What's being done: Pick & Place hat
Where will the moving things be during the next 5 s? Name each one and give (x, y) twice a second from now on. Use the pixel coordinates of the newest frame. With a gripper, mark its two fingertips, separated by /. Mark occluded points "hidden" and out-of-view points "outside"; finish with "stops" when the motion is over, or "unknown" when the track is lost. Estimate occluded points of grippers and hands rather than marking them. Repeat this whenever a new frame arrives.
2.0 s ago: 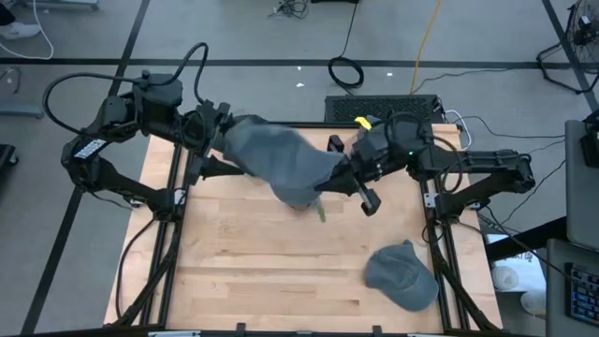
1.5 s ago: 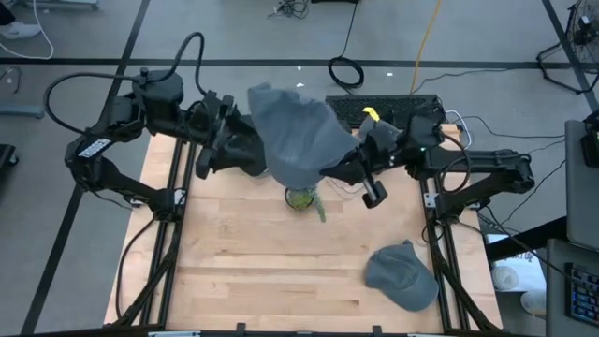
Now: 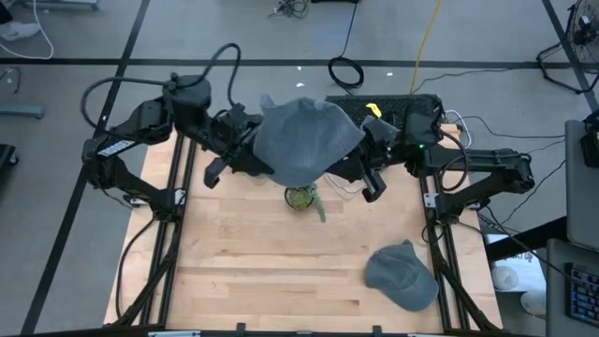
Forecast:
blue-gray baseball cap: (304, 140) (300, 147) (292, 157) (290, 156) (288, 156) (287, 157) (289, 157) (323, 155) (343, 144) (358, 133) (361, 148)
robot's left gripper: (275, 167)/(274, 167) (268, 170)/(268, 171) (259, 178)/(259, 179) (259, 179)/(259, 180) (257, 181)/(257, 181) (257, 181)/(256, 182) (256, 182)/(256, 182) (252, 165)/(252, 169) (242, 140)/(246, 150) (240, 128)/(244, 142) (243, 123)/(250, 134)
robot's right gripper: (321, 168)/(319, 165) (333, 178)/(326, 165) (336, 183)/(326, 164) (326, 165)/(320, 144) (330, 160)/(329, 134) (318, 159)/(319, 135) (312, 155)/(312, 151) (334, 145)/(334, 145) (350, 137)/(350, 136) (359, 115)/(359, 115) (362, 131)/(362, 131)

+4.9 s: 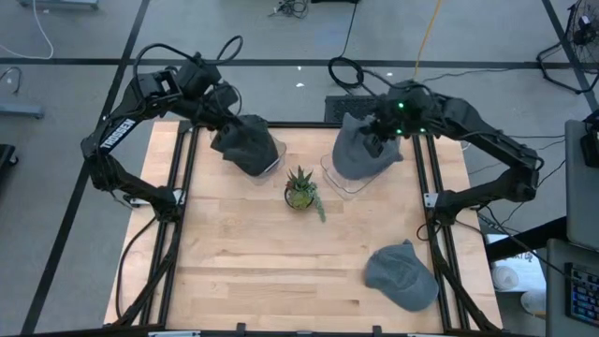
robot's right gripper: (360, 130)/(360, 129) (362, 139)/(362, 139) (366, 140)/(366, 140) (370, 146)/(374, 142) (370, 136)/(383, 126) (381, 130)/(394, 118) (387, 148)/(400, 139) (376, 204)/(382, 188) (385, 242)/(383, 220) (394, 265)/(383, 243) (399, 264)/(385, 245)

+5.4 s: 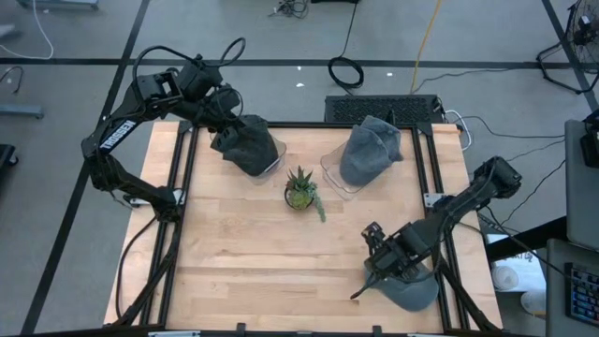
blue-gray baseball cap: (402, 276) (402, 276) (402, 276) (401, 276) (399, 275) (392, 274) (382, 271) (353, 258) (331, 245) (323, 234) (317, 221)
robot's left gripper: (245, 126)/(251, 138) (227, 121)/(229, 138) (205, 124)/(210, 141) (197, 146)/(200, 163) (184, 150)/(187, 166) (180, 156)/(182, 174) (183, 157)/(187, 173) (213, 152)/(217, 166) (223, 155)/(228, 167) stops
robot's right gripper: (389, 263)/(375, 247) (385, 261)/(372, 246) (385, 262)/(372, 247) (381, 263)/(370, 250) (381, 261)/(375, 252) (379, 256)/(378, 255) (366, 254)/(366, 253) (352, 243)/(352, 242) (341, 235)/(340, 234) (337, 228)/(337, 227) (324, 207)/(324, 206)

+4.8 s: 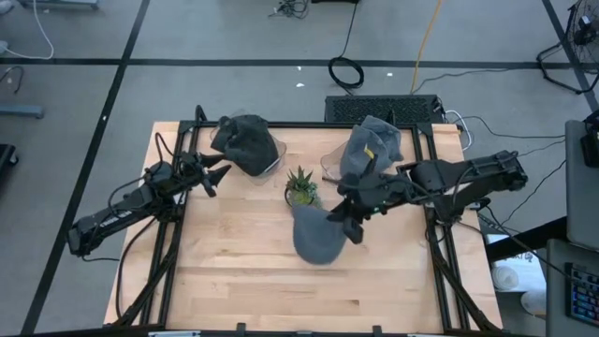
blue-gray baseball cap: (319, 233) (314, 197) (325, 179) (347, 162) (352, 163) stops
robot's right gripper: (330, 218)/(330, 217) (322, 190)/(323, 189) (330, 181)/(331, 181) (356, 146)/(357, 146) (360, 143)/(361, 142) (354, 149)/(355, 149) (355, 152)/(356, 151) (353, 156)/(360, 151) (337, 144)/(345, 137) (339, 125)/(346, 119) (357, 144)/(358, 143)

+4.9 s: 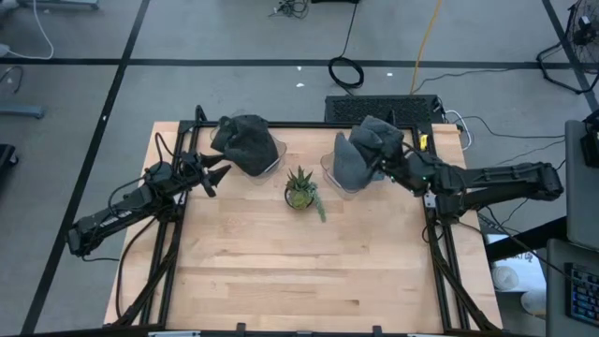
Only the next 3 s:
robot's right gripper: (352, 142)/(353, 141) (366, 153)/(366, 153) (382, 153)/(382, 153) (387, 154)/(387, 154) stops

